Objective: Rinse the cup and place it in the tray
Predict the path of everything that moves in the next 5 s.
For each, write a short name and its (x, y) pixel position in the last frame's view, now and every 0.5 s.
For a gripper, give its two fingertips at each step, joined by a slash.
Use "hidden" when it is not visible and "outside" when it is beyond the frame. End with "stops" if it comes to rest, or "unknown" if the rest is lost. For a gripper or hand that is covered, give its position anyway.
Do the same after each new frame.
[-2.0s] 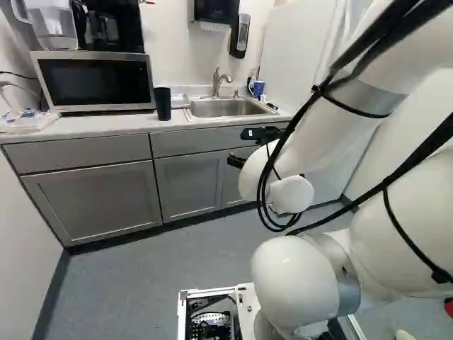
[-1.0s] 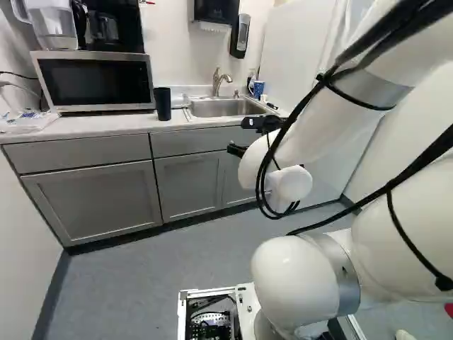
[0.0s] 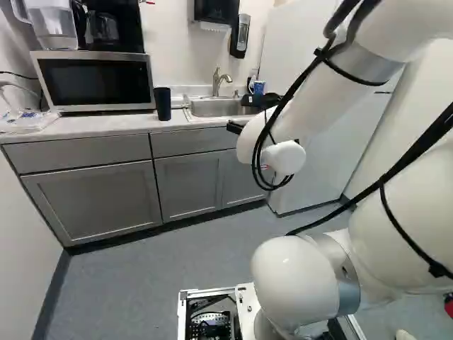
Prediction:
black two-finger gripper: (229, 125)/(268, 123) (228, 116)/(268, 114) (228, 108)/(267, 106) (228, 99)/(266, 98) (227, 93)/(265, 91) (227, 87)/(265, 86) (226, 81)/(264, 80) (226, 76)/(264, 75) (226, 72)/(263, 71) stops

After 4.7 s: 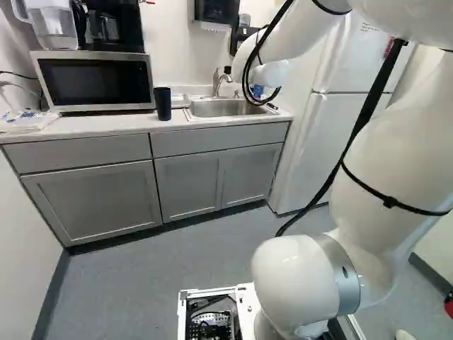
metal faucet handle: (217, 73) (214, 73) (213, 73) (209, 74) (210, 75) (213, 76) (220, 77) (226, 78) (232, 79) (239, 80) hidden
dark blue cup: (163, 103) (159, 105) (156, 107) (145, 111) (137, 116) (130, 122) (127, 125) (125, 126) (127, 125) (132, 124) (138, 121)

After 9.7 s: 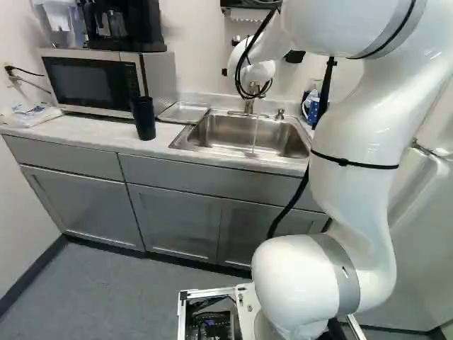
black two-finger gripper: (224, 72)/(256, 72) (225, 74)/(259, 74) (229, 78)/(265, 78) (233, 81)/(271, 81) (236, 88)/(276, 88) (236, 104)/(275, 105) (237, 120)/(275, 121) (239, 127)/(276, 127) (234, 124)/(271, 124) (226, 119)/(263, 118) (218, 114)/(255, 113)

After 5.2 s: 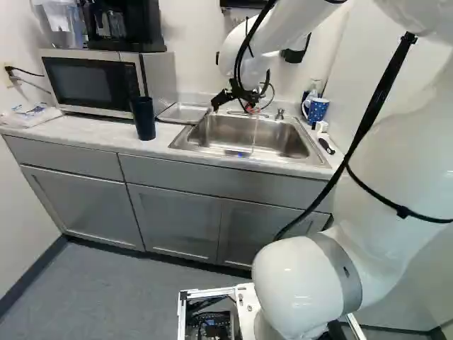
black two-finger gripper: (215, 112)/(252, 110) (203, 106)/(240, 104) (191, 102)/(228, 99) (180, 98)/(217, 96) (168, 94)/(205, 92) (155, 92)/(193, 89) (142, 90)/(180, 86) (128, 89)/(167, 86) (120, 93)/(160, 89) (117, 99)/(158, 95) (116, 106)/(157, 101)

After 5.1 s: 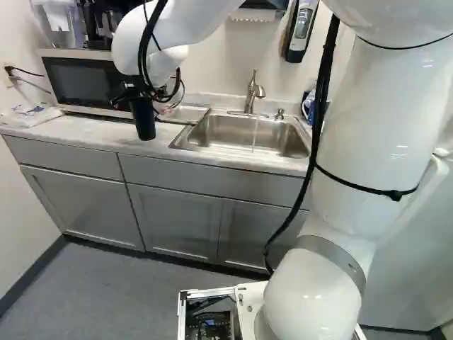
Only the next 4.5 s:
black two-finger gripper: (115, 107)/(157, 102) (121, 111)/(162, 106) (122, 115)/(163, 110) (119, 119)/(161, 114) (117, 122)/(161, 117) (117, 123)/(162, 118) (118, 123)/(163, 119) (119, 123)/(164, 119) (120, 121)/(164, 118) (127, 120)/(155, 118)

